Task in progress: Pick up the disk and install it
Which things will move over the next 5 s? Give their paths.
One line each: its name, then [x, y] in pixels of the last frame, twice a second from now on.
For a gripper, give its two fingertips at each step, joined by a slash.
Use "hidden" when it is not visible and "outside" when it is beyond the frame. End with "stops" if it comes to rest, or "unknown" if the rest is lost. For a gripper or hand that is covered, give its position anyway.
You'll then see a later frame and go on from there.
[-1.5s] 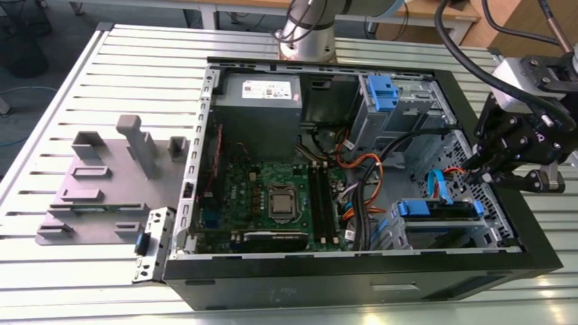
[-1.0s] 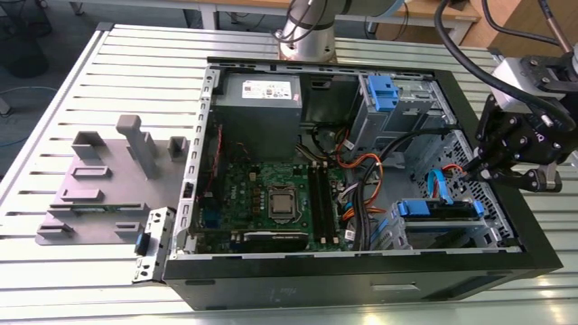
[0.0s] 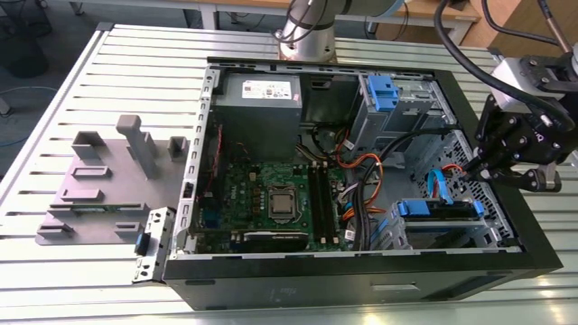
orange and red power cable: [450, 175] [448, 175] [447, 175] [448, 179] [449, 182] [449, 184] [450, 186] stops
gripper: [469, 173]/[471, 177] [465, 173]/[466, 177] [463, 174]/[465, 179] [465, 180]/[467, 184] [468, 186]/[470, 190] [469, 189]/[471, 194] [470, 193]/[472, 198] [471, 197]/[473, 201] stops

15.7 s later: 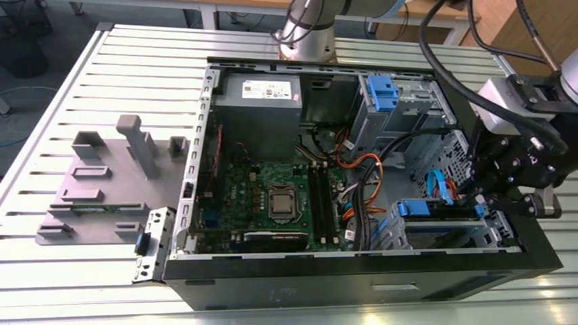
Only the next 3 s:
gripper: [462, 194]/[466, 204] [468, 188]/[472, 198] [475, 182]/[480, 192] [478, 179]/[483, 189] stops

